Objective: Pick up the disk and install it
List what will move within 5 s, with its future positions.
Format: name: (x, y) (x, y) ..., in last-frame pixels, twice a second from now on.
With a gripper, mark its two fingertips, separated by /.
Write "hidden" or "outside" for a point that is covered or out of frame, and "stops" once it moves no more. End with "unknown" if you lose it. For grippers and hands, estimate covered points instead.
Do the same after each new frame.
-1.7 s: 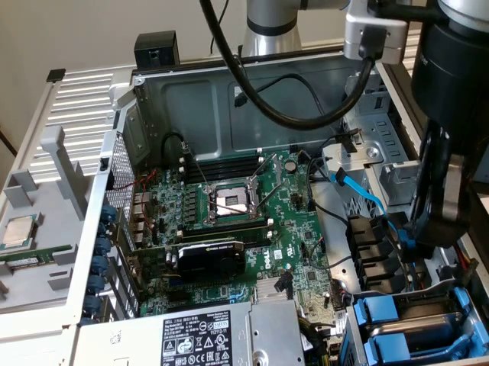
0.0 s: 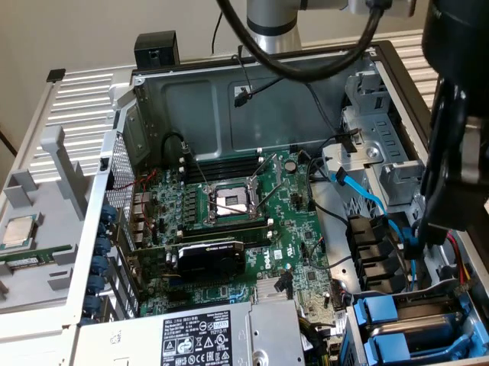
black robot gripper: (419, 230)/(432, 243) (429, 228)/(443, 244) (432, 230)/(447, 246) (432, 230)/(447, 246) (432, 231)/(447, 247) (432, 231)/(448, 247) (432, 232)/(448, 248) (432, 233)/(449, 250) (433, 239)/(450, 258) (432, 242)/(452, 270) (429, 244)/(454, 285)

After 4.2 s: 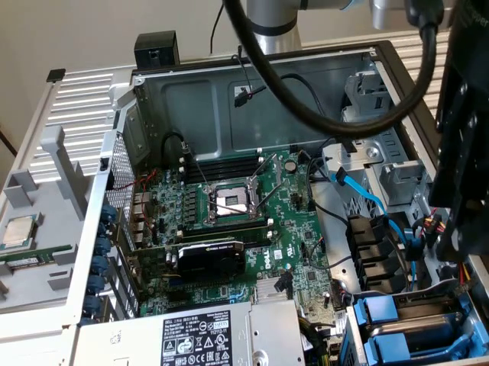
black robot gripper: (434, 241)/(451, 261) (431, 243)/(453, 276) (429, 244)/(455, 287) (430, 244)/(457, 289) (433, 244)/(462, 290) (440, 245)/(475, 290) (445, 248)/(483, 290) (449, 252)/(487, 290) (449, 256)/(487, 291) (446, 259)/(486, 291) (442, 262)/(483, 291)

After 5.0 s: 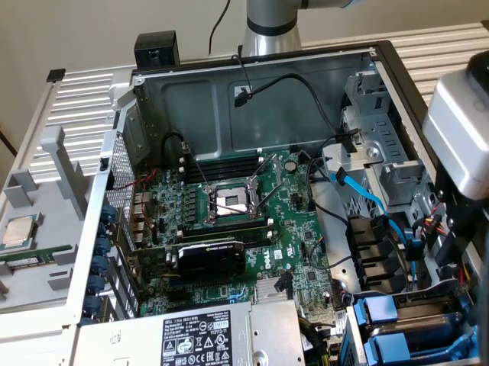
black robot gripper: (442, 262)/(483, 291) (441, 263)/(482, 293) (440, 265)/(481, 295) (440, 266)/(480, 297) (439, 268)/(479, 299) (436, 272)/(476, 302) (433, 272)/(473, 303) (429, 268)/(471, 300) (426, 267)/(468, 300) (424, 268)/(466, 301) (425, 272)/(465, 303)

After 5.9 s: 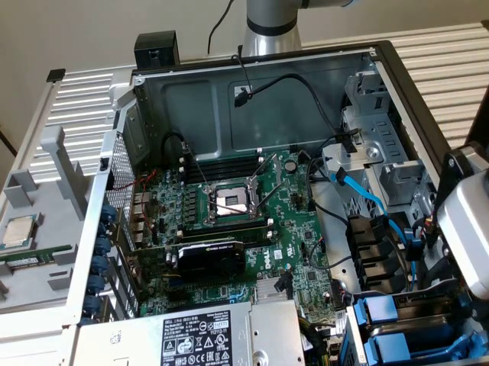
black robot gripper: (426, 279)/(463, 307) (427, 282)/(464, 307) (429, 284)/(465, 308) (430, 287)/(465, 308) (432, 289)/(466, 309) (436, 282)/(468, 303) (438, 278)/(470, 298) (439, 276)/(470, 296) (440, 275)/(468, 295) (443, 280)/(464, 297) (446, 285)/(459, 301)

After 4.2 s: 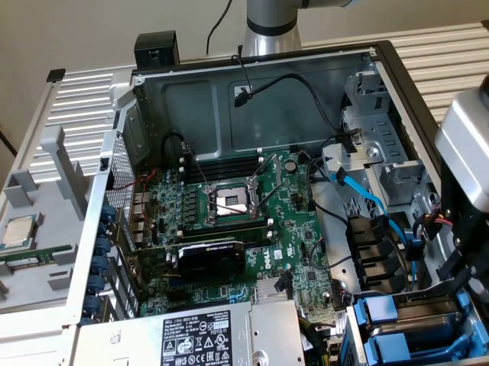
black robot gripper: (441, 275)/(468, 294) (444, 282)/(462, 299) (446, 286)/(459, 301) (447, 287)/(458, 301) (447, 287)/(458, 301) (447, 287)/(458, 301) (447, 286)/(457, 301) (446, 285)/(456, 300) (444, 283)/(455, 299) (442, 282)/(454, 297) (440, 282)/(452, 298)

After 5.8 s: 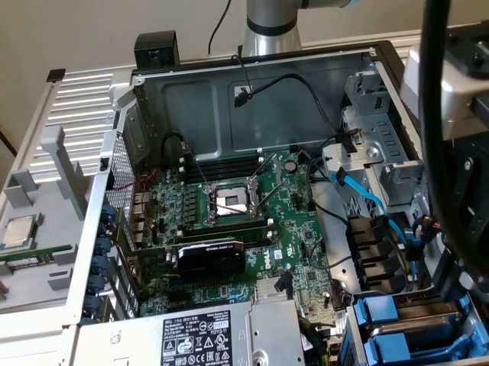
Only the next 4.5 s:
black robot gripper: (436, 282)/(450, 299) (431, 277)/(446, 294) (425, 277)/(440, 292) (420, 282)/(436, 294) (418, 283)/(433, 294) (416, 284)/(431, 294) (416, 284)/(431, 294) (416, 283)/(430, 293) stops

